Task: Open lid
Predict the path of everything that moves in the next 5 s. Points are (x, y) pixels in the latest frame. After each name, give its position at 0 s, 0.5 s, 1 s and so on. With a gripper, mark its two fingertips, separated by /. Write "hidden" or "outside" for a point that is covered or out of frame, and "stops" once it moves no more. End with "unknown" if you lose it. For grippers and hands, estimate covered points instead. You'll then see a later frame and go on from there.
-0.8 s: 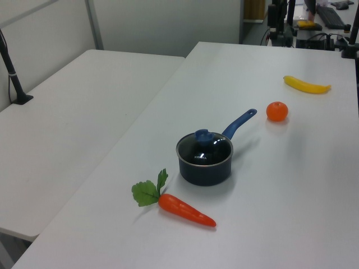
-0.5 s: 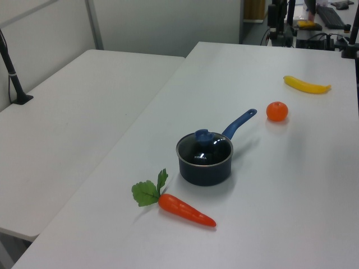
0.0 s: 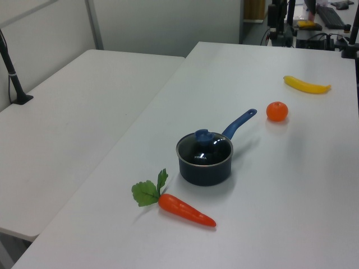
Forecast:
gripper: (280, 32)/(274, 40) (280, 32)/(274, 40) (280, 32)/(274, 40) (280, 32)/(274, 40) (280, 32)/(274, 40) (280, 33)/(274, 41) (279, 34)/(272, 42) (259, 47)/(246, 55) (225, 71)/(208, 77) (212, 96)/(195, 104) (211, 114)/(195, 124)

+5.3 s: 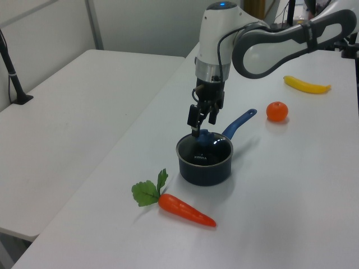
glass lid with blue knob: (205, 148) (205, 148) (204, 148) (202, 139) (203, 114) (213, 89) (221, 95) (220, 105) stops
gripper: (211, 124)/(195, 136) (211, 130)/(196, 142) (209, 136)/(199, 145) (208, 134)/(198, 142) (206, 101)/(195, 107) (222, 76)/(211, 81) (226, 87)/(215, 92) (227, 99)/(217, 104) (226, 100)/(215, 105) (231, 85)/(214, 91) (259, 50)/(243, 58)

